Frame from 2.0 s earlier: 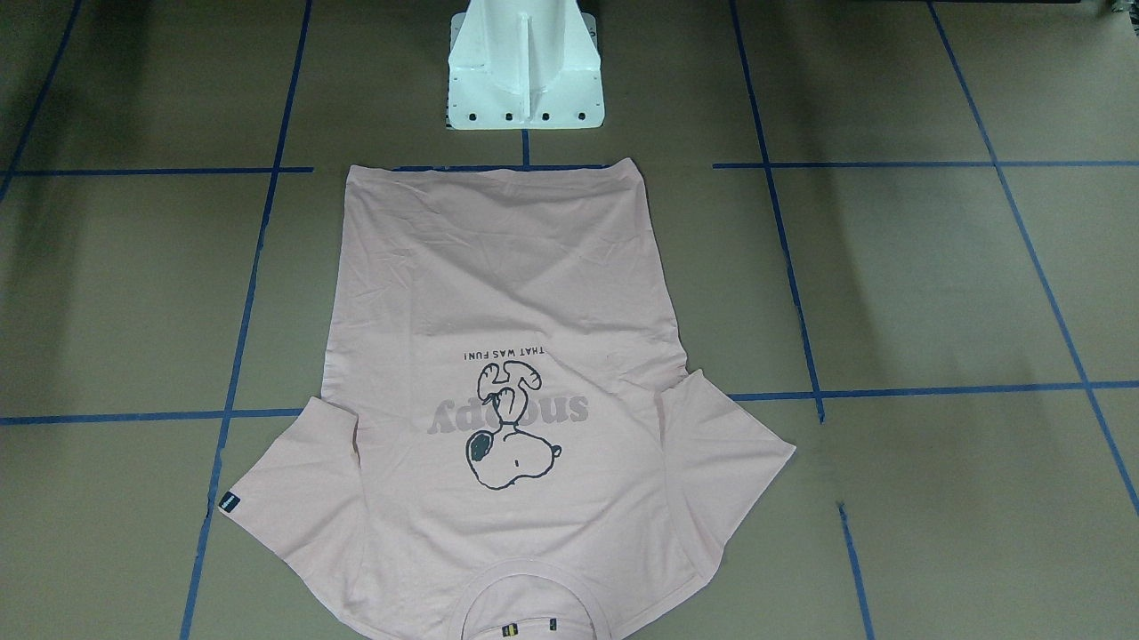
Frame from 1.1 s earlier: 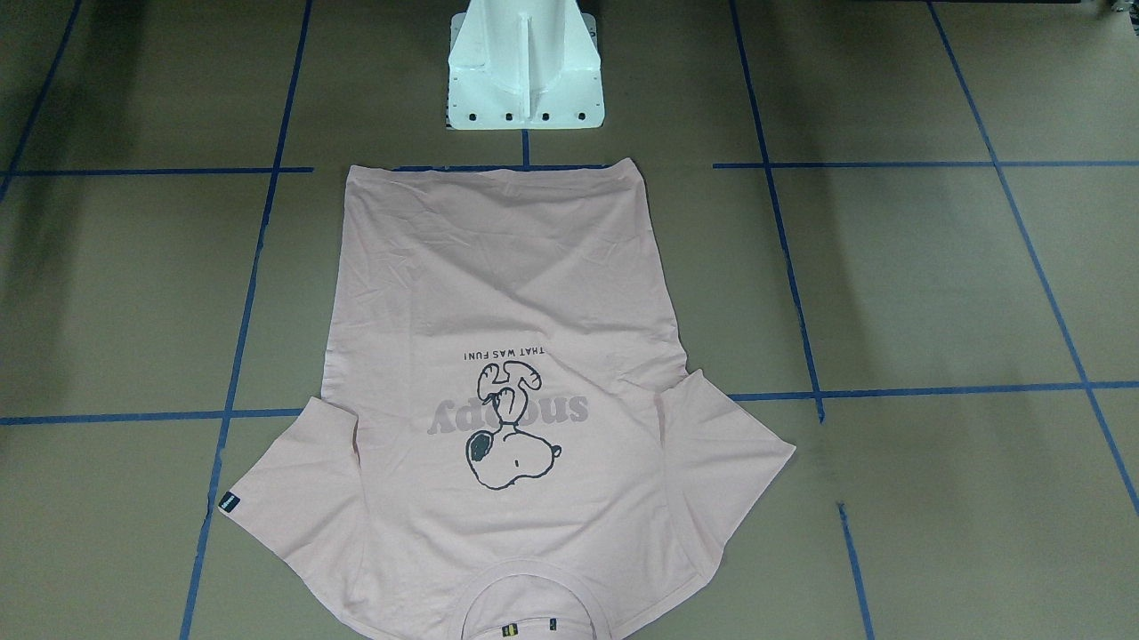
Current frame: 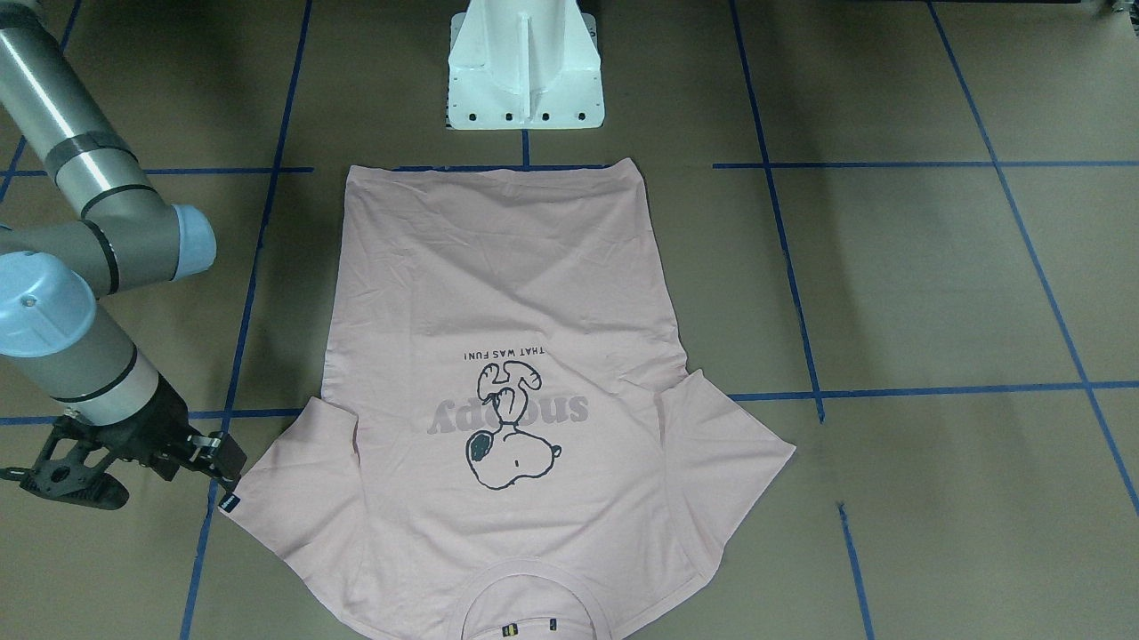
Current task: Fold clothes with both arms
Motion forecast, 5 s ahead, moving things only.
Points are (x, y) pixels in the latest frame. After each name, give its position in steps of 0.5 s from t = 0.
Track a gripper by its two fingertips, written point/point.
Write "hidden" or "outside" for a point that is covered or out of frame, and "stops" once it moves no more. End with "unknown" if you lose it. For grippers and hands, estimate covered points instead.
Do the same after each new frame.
robot's left gripper: outside outside outside outside outside outside outside (1091, 287)/(1030, 273) (912, 402)/(852, 399) (845, 452)/(797, 448) (813, 453)/(780, 451)
robot's right gripper: (238, 495)/(181, 485) (239, 517)/(195, 506) (243, 519)/(201, 509) (230, 518)/(215, 514) (265, 523)/(263, 523) (358, 519)/(355, 519) (407, 528)/(364, 521) (375, 481)/(303, 479) (302, 399)/(234, 403) (287, 380)/(219, 385) (287, 378)/(220, 383)

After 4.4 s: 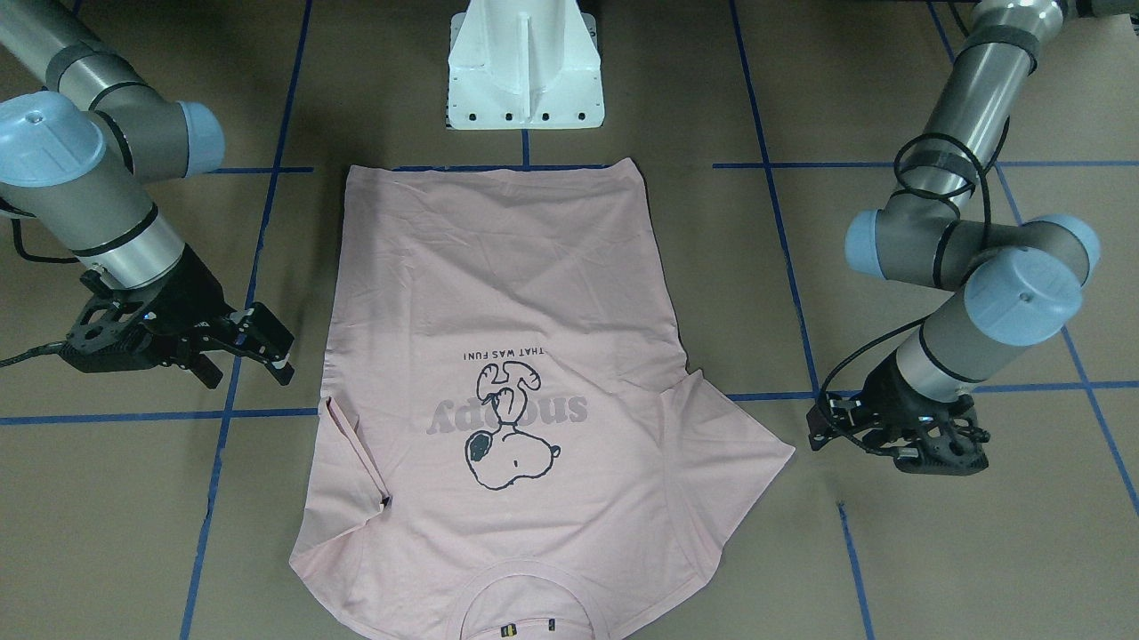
robot's left gripper: (862, 450)/(810, 446) (815, 452)/(781, 449) (791, 455)/(789, 455) (784, 455)/(780, 455) (804, 453)/(772, 453) (801, 452)/(772, 452) (795, 451)/(770, 451) (775, 451)/(774, 451) (694, 440)/(693, 440) (631, 461)/(631, 462) (615, 474)/(613, 475)

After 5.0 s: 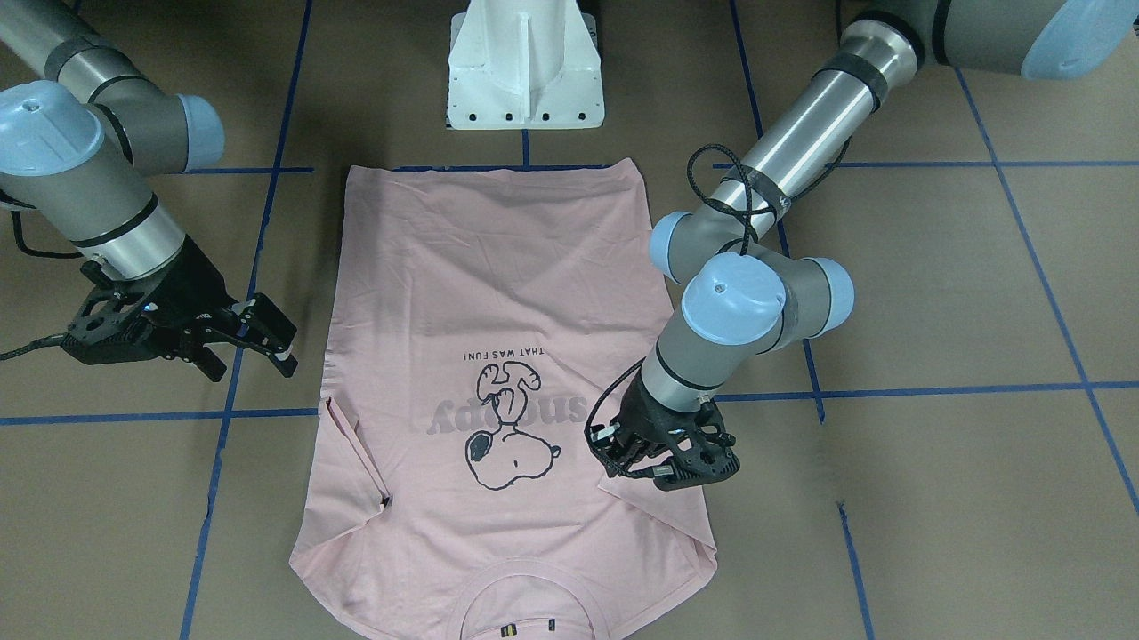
robot's left gripper: (613, 472)/(610, 473) (611, 381)/(565, 379) (643, 287)/(592, 281) (662, 281)/(614, 280) (664, 282)/(616, 281) (664, 282)/(617, 282) (661, 280)/(614, 280) (635, 207)/(585, 215) (641, 156)/(601, 171) (641, 151)/(610, 165) (642, 159)/(618, 170)
robot's right gripper: (292, 374)/(225, 379) (330, 326)/(270, 327) (372, 209)/(323, 204) (382, 171)/(344, 161) (379, 176)/(346, 165) (375, 182)/(344, 171) (361, 178)/(361, 178) (368, 164)/(367, 164) stops

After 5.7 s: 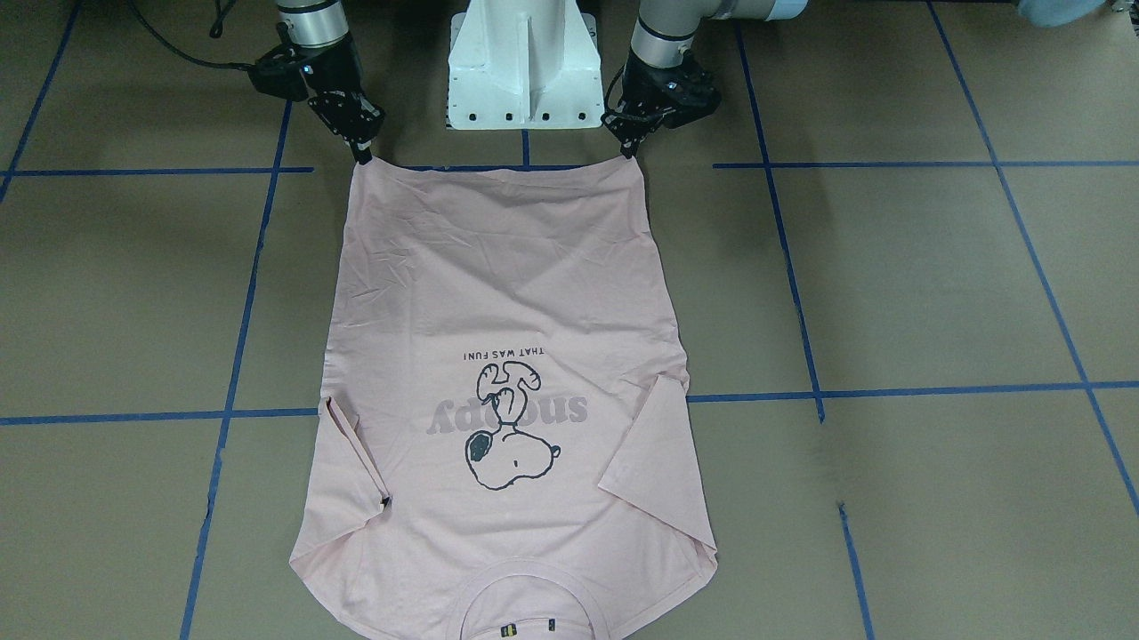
pink Snoopy T-shirt: (504, 416) (497, 359) (495, 356) (496, 386) (496, 415) (496, 424) (491, 431) (485, 438) stops
robot's left gripper: (627, 154)/(627, 154) (639, 100)/(639, 100) (629, 146)/(629, 146) (679, 282)/(679, 282) (697, 394)/(696, 394) (689, 475)/(688, 476) (690, 496)/(682, 499) (694, 493)/(675, 500) (698, 485)/(677, 492) (708, 473)/(688, 479) (713, 472)/(692, 478)
robot's right gripper: (364, 163)/(364, 163) (356, 97)/(355, 97) (333, 148)/(333, 148) (309, 300)/(308, 300) (289, 432)/(289, 432) (309, 494)/(309, 494) (290, 519)/(290, 519) (284, 526)/(278, 525) (292, 497)/(257, 489) (318, 359)/(283, 348) (343, 328)/(310, 317)

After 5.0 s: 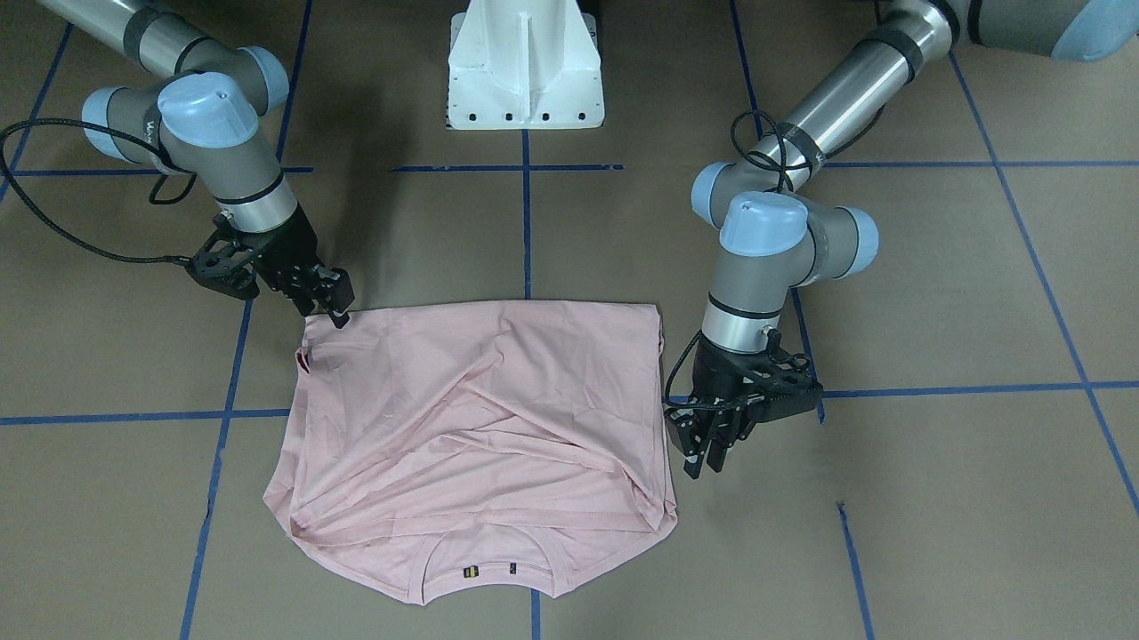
pink Snoopy T-shirt: (479, 444) (479, 444) (479, 444) (479, 444) (450, 360) (409, 243) (403, 220) (404, 219) (404, 219) (404, 219) (418, 233)
robot's left gripper: (713, 472)/(692, 478) (714, 472)/(692, 478) (714, 472)/(692, 478) (715, 471)/(693, 478) (712, 467)/(690, 474) (701, 439)/(678, 444) (657, 353)/(634, 357) (605, 237)/(577, 246) (590, 234)/(565, 242) (586, 247)/(566, 254) (591, 263)/(591, 264)
robot's right gripper: (343, 328)/(311, 317) (339, 330)/(307, 319) (328, 330)/(299, 319) (315, 325)/(315, 324) (313, 244)/(313, 244) (349, 51)/(349, 51) (381, 53)/(349, 53) (351, 185)/(304, 177) (344, 267)/(297, 253) (346, 272)/(299, 258) (354, 271)/(306, 258)

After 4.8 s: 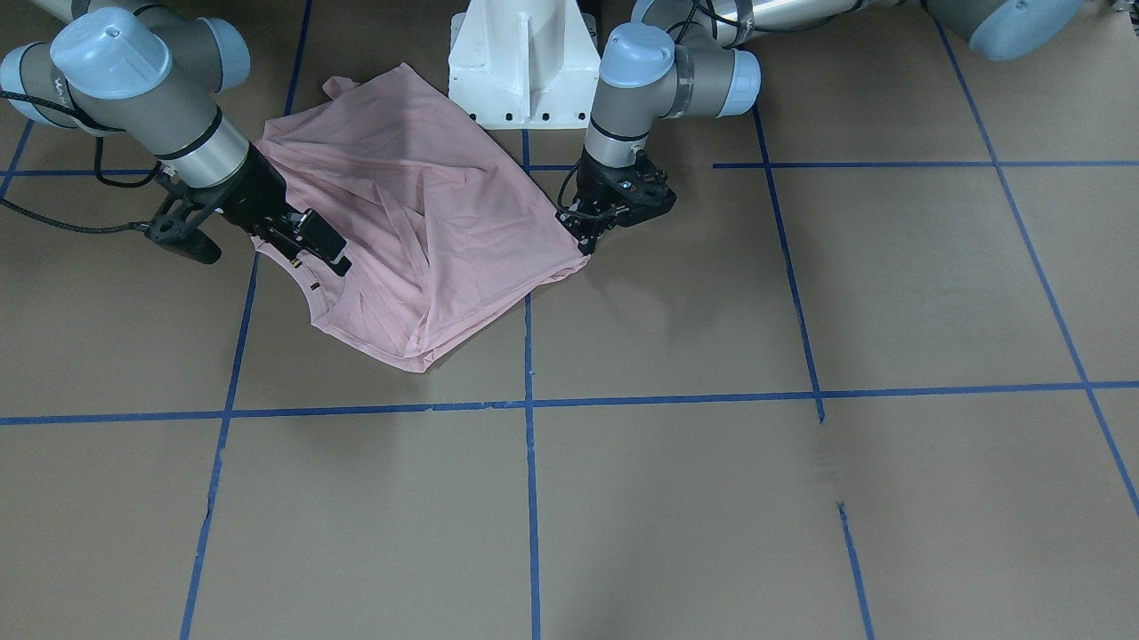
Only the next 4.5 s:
pink Snoopy T-shirt: (404, 219) (436, 249) (469, 283) (513, 342) (550, 391) stops
robot's left gripper: (587, 254)/(582, 256) (608, 293)/(607, 293) (634, 439)/(633, 439) (696, 525)/(690, 527) (698, 448)/(663, 458) (693, 438)/(658, 448) (687, 434)/(653, 444) (673, 380)/(642, 390) (651, 250)/(623, 261) (647, 229)/(622, 243)
robot's right gripper: (347, 273)/(299, 259) (361, 268)/(313, 256) (364, 267)/(316, 255) (394, 263)/(345, 252) (463, 261)/(421, 246) (473, 266)/(437, 251) (463, 260)/(456, 257) (460, 248)/(458, 248) stops

